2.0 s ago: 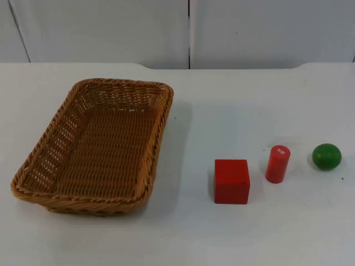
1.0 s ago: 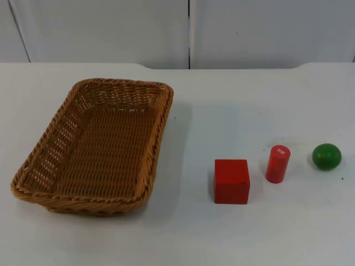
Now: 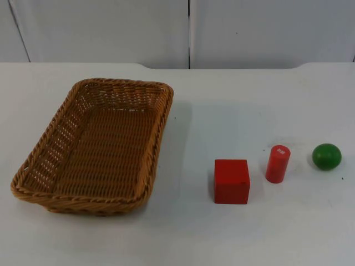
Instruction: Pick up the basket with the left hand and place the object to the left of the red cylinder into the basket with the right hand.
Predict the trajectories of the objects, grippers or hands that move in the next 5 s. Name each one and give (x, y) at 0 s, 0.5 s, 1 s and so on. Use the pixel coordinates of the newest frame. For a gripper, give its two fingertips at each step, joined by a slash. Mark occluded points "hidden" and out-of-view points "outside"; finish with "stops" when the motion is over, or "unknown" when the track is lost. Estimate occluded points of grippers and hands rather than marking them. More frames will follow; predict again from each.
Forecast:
robot's left gripper: outside outside outside outside/(36, 31) (11, 78)/(62, 72) (28, 102)/(75, 97) (40, 118)/(83, 111) (43, 131)/(83, 125) (47, 150)/(87, 145) (54, 151)/(81, 147) (69, 151)/(74, 149)

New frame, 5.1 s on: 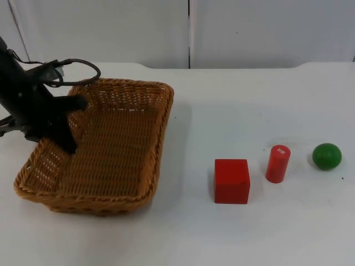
brown wicker basket: (100, 145) (97, 110) (96, 80) (84, 117) (69, 161) (66, 172) (68, 172) (68, 172) (69, 171) (69, 170) (69, 168)
robot's left gripper: (70, 151)/(75, 149) (67, 117)/(72, 115) (62, 84)/(68, 81) (38, 121)/(45, 118) (6, 158)/(14, 156) outside/(2, 178) outside/(7, 173) outside/(8, 173) (0, 174)/(8, 172) (1, 173)/(9, 171) (2, 170)/(9, 168)

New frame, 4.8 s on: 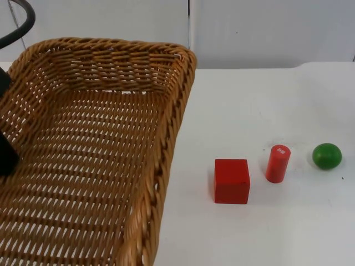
red cube: (232, 181) (232, 181) (232, 181) (232, 181) (232, 181) (232, 180) (232, 179) (238, 169) (269, 127) (303, 57) (321, 15)
robot's right gripper: outside (320, 82)/(342, 49) (266, 153)/(269, 112) (251, 180)/(249, 138) (241, 203)/(238, 162) (234, 212)/(231, 172) (230, 198)/(229, 177) (230, 185)/(229, 163) (267, 145)/(267, 124) (300, 67)/(303, 44) (335, 23)/(340, 1)

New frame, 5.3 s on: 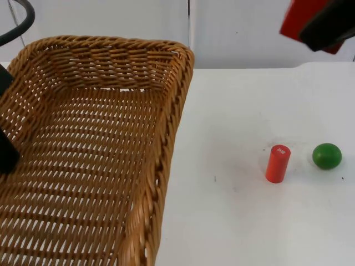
brown wicker basket: (69, 166) (69, 165) (69, 164) (69, 163) (69, 163) (69, 166) (68, 167) (68, 167) (68, 167) (69, 163) (72, 155)
red cube: (316, 22) (211, 12) (125, 36) (89, 83) (90, 94) (94, 110) (94, 114) (94, 114) (94, 114) (95, 110) (97, 103)
robot's left gripper: (3, 168)/(10, 166) (3, 167)/(11, 164) (3, 167)/(11, 164) (3, 165)/(11, 163) (3, 165)/(11, 163) (3, 167)/(11, 165) (3, 167)/(11, 165) (3, 167)/(11, 165) (3, 166)/(11, 164) (5, 165)/(12, 163) (8, 149)/(15, 147)
robot's right gripper: (310, 32)/(314, 8) (218, 21)/outside (86, 76)/(104, 51) (77, 111)/(95, 85) (81, 121)/(98, 95) (72, 132)/(101, 92) (70, 35)/outside (155, 6)/outside outside outside outside

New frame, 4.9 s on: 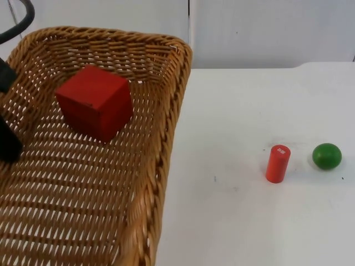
brown wicker basket: (68, 156) (85, 152) (97, 146) (100, 138) (103, 129) (103, 140) (102, 139) (104, 141) (105, 143) stops
red cube: (94, 103) (105, 104) (120, 109) (122, 107) (124, 105) (124, 116) (123, 115) (125, 116) (128, 120) stops
robot's left gripper: (7, 154)/(14, 152) (29, 150)/(36, 148) (58, 144)/(64, 143) (79, 127)/(84, 126) (75, 133)/(79, 132) (76, 144)/(80, 142) (75, 142)/(80, 141) (77, 142)/(82, 141) (66, 149)/(102, 135) (50, 130)/(89, 118) (24, 108)/(69, 94)

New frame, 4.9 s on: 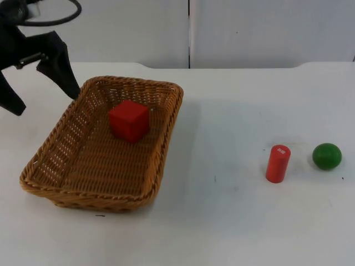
robot's left gripper: (28, 108)/(73, 94) outside/(51, 112) outside/(25, 128) outside outside outside outside outside outside stops
robot's right gripper: outside outside outside (272, 1)/outside (257, 46)/outside (261, 120)/(299, 66) (328, 71)/outside outside outside outside outside

